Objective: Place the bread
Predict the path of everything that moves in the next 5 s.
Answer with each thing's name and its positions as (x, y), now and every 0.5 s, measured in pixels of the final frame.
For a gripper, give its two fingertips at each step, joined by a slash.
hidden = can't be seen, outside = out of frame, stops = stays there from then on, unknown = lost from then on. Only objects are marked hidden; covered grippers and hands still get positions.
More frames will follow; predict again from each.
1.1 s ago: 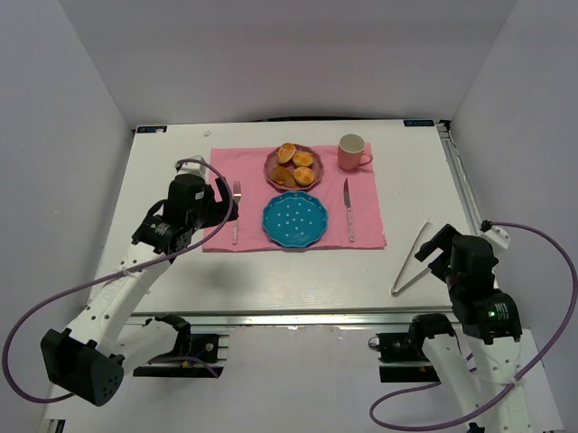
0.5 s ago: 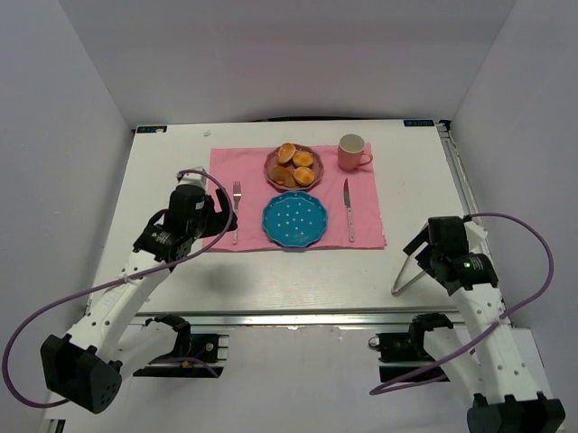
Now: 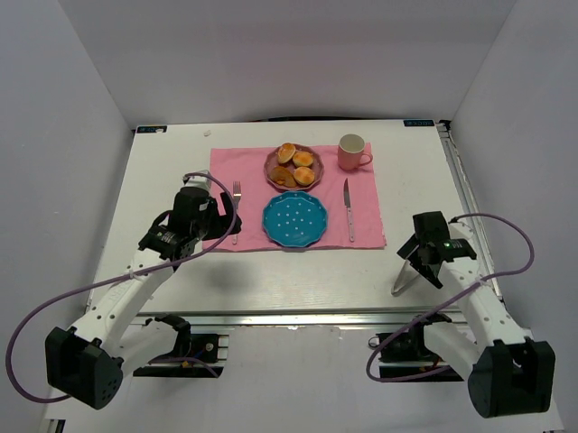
metal tongs: (419, 261) (419, 261) (419, 261) (424, 255) (431, 219) (371, 195) (324, 179) (312, 175) (312, 182) (317, 184) (319, 178)
round bread roll: (304, 176) (304, 176) (304, 176) (304, 176) (304, 176) (304, 176) (304, 176) (303, 176) (303, 175) (303, 171) (304, 162)
robot's left gripper: (211, 225)/(239, 220) (212, 225)/(240, 221) (211, 226)/(239, 221) (210, 227)/(239, 222) (210, 224)/(239, 219) (203, 218)/(233, 212) (198, 215)/(228, 208) (200, 217)/(229, 211) (200, 219)/(229, 212) stops
robot's right gripper: (409, 258)/(432, 277) (403, 254)/(426, 271) (406, 260)/(424, 273) (414, 260)/(424, 267) (425, 220)/(436, 227) (364, 197)/(376, 198) (320, 187)/(331, 185) (310, 180)/(324, 177) (312, 190)/(327, 187) (312, 200)/(326, 197) (316, 193)/(326, 191)

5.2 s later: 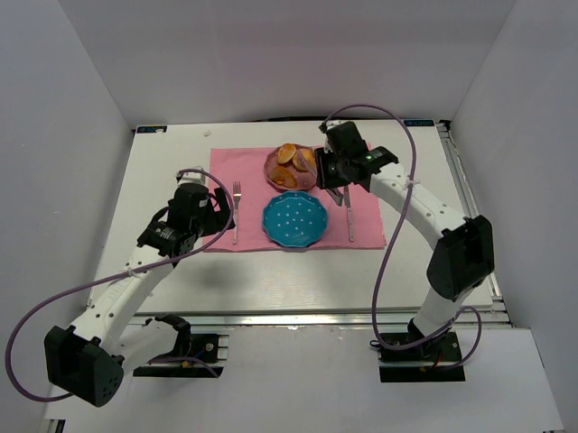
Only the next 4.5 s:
metal tongs: (321, 175) (321, 201) (315, 230) (313, 231) (365, 223) (407, 232) (421, 252) (412, 257) (408, 262) (408, 262)
round bread roll: (304, 159) (303, 182) (297, 214) (289, 221) stops
robot's right gripper: (319, 183)/(328, 181) (319, 229)/(328, 226) (310, 237)/(322, 233) (307, 237)/(322, 232) (322, 224)/(339, 222) (412, 239)/(427, 252) (416, 261)/(428, 274) (401, 260)/(413, 273) (394, 251)/(415, 271) (406, 225)/(428, 247)

